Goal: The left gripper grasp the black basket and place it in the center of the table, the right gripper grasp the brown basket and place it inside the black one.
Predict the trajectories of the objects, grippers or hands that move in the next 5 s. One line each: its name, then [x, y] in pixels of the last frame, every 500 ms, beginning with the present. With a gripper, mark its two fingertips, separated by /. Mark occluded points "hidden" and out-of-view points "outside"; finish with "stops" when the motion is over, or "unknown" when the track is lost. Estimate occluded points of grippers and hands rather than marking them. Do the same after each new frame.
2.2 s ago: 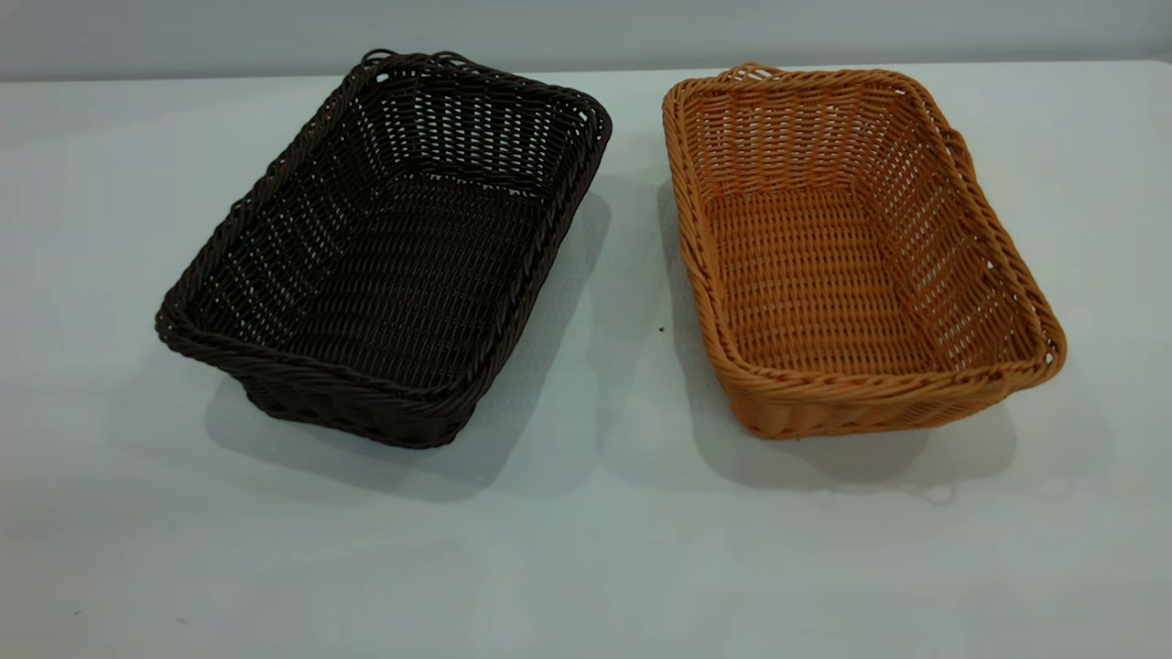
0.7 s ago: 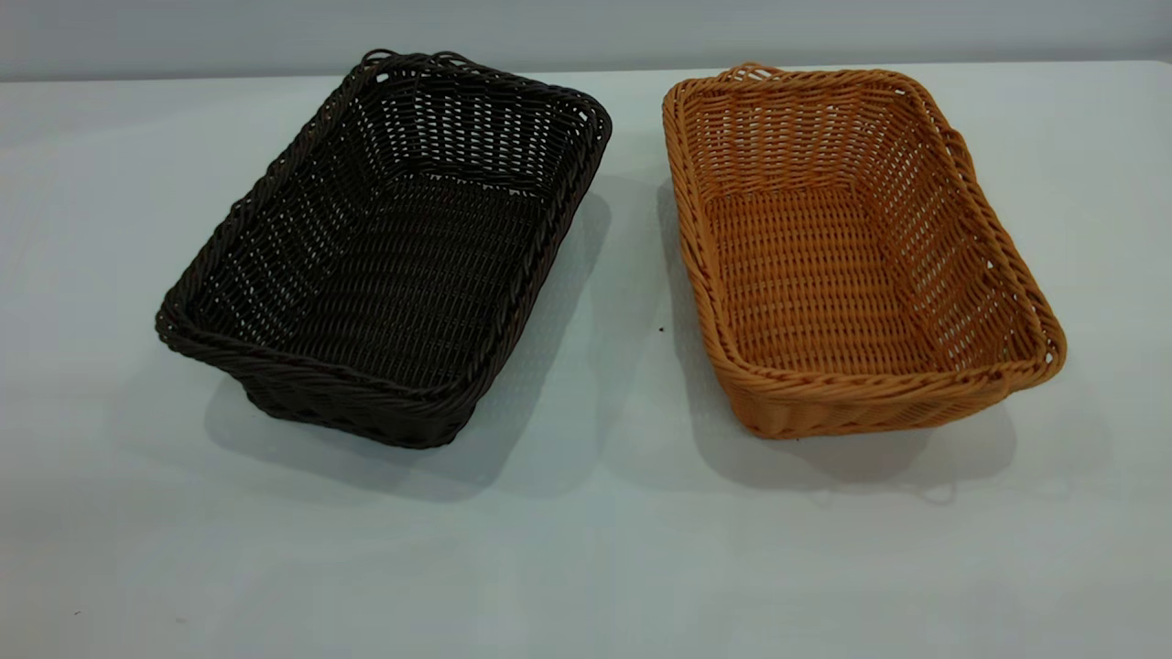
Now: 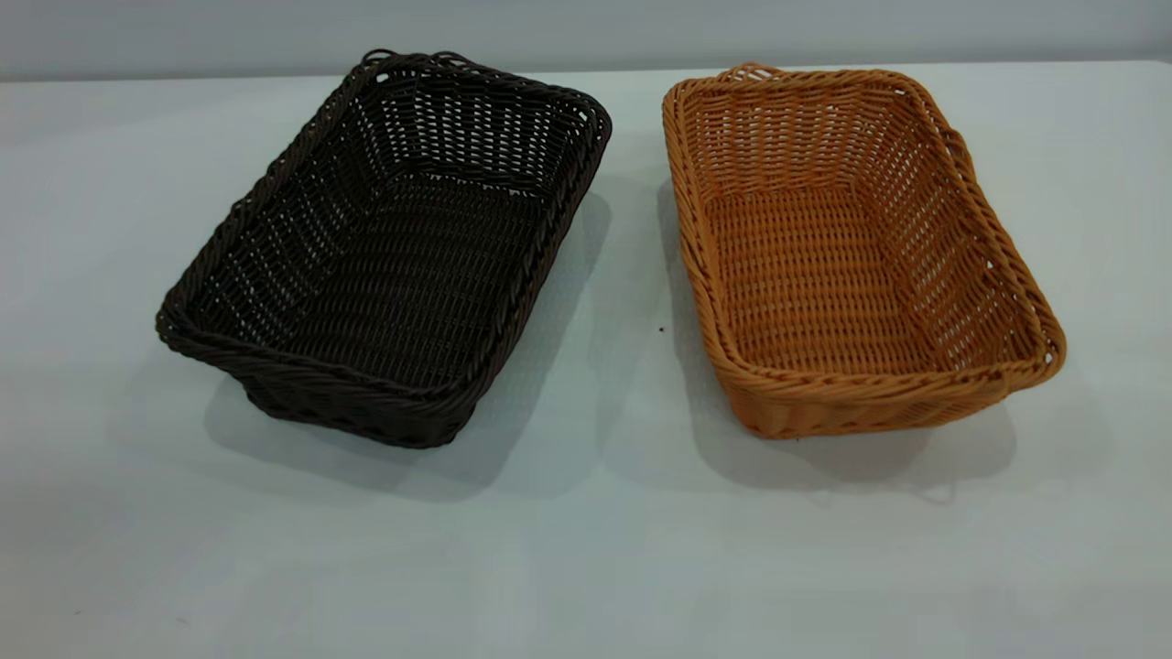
robot's left gripper: outside outside outside outside outside outside outside [62, 35]/[124, 5] [291, 109]/[345, 100] [313, 145]/[368, 143] [301, 38]/[358, 34]
robot's right gripper: outside outside outside [890, 300]/[961, 391] [812, 301]/[845, 409] [817, 312]/[860, 399] [812, 375]/[856, 451] [838, 386]/[879, 457] stops

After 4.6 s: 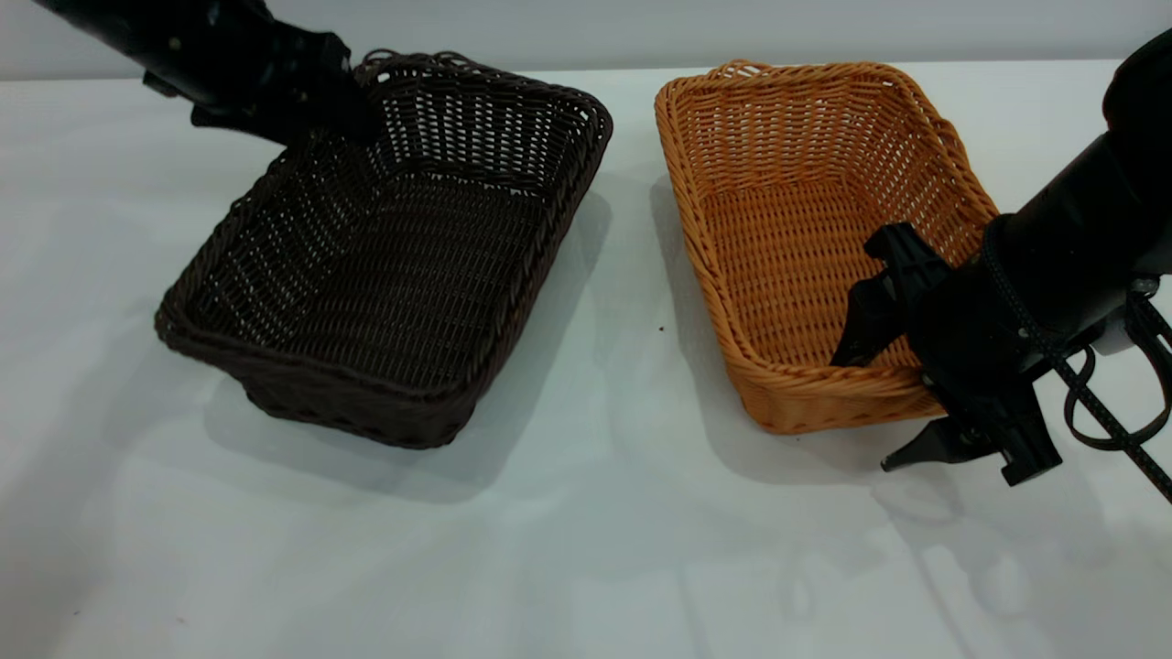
black wicker basket: [388, 253] [388, 253] [388, 253] [388, 253] [386, 260] [416, 285] [502, 326] [562, 331] [601, 334] [612, 337] [612, 337]
brown wicker basket: [848, 247] [848, 247] [848, 247] [848, 247] [839, 232] [819, 32] [788, 13] [806, 3] [884, 0] [793, 44] [667, 209]
robot's left gripper: [317, 132]/[371, 130] [294, 46]/[351, 44] [273, 130]/[329, 131] [292, 248]/[339, 251] [307, 244]/[316, 246] [356, 237]/[362, 242] [533, 249]/[532, 258] [559, 243]/[559, 266] [589, 166]/[598, 223] outside outside
robot's right gripper: [844, 387]/[884, 456] [845, 388]/[887, 456] [845, 388]/[888, 456] [846, 389]/[888, 454] [901, 396]/[913, 412] [908, 138]/[918, 154] [904, 45]/[917, 59] [938, 44]/[951, 58] [1020, 34]/[1033, 49] [997, 59]/[1009, 73] [851, 209]/[866, 212]

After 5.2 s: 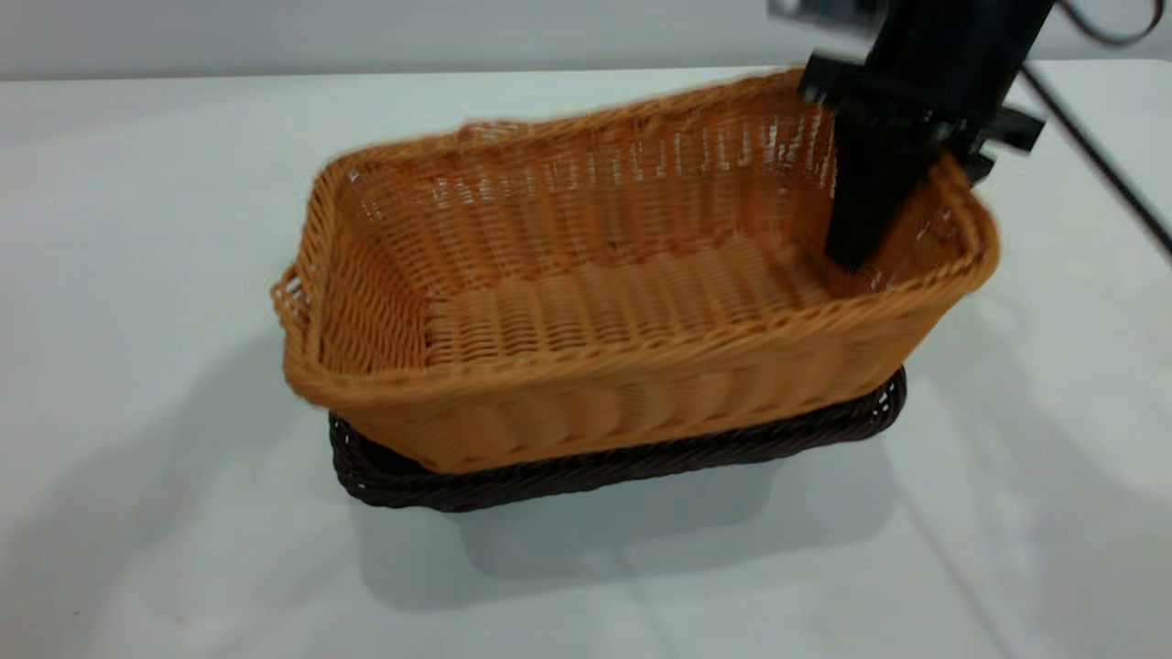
brown wicker basket: [635, 280] [621, 279] [606, 278] [628, 275] stops
robot's right gripper: [839, 254]/[854, 256] [797, 296]/[813, 299] [766, 267]/[808, 277] [789, 196]/[857, 209] outside outside outside outside outside outside outside

